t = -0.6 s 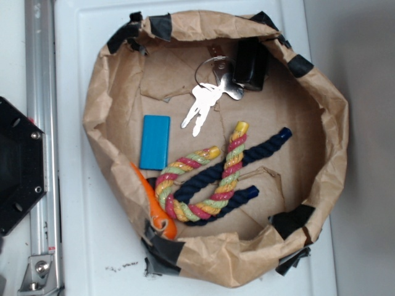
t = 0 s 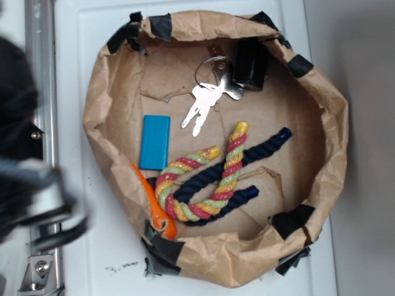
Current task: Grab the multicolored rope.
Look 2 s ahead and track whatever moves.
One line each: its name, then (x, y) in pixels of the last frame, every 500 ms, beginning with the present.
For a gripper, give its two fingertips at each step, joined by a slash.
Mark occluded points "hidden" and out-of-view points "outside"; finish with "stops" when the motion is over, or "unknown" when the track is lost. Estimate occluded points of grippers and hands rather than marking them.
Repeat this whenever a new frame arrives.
multicolored rope: (201, 180) (201, 180) (201, 180) (192, 176) (184, 171)
dark blue rope: (225, 181) (225, 181) (225, 181) (220, 183) (215, 185)
robot gripper: outside (238, 117)/(275, 102) (230, 137)/(272, 122) (221, 137)/(252, 126) (212, 137)/(232, 129)

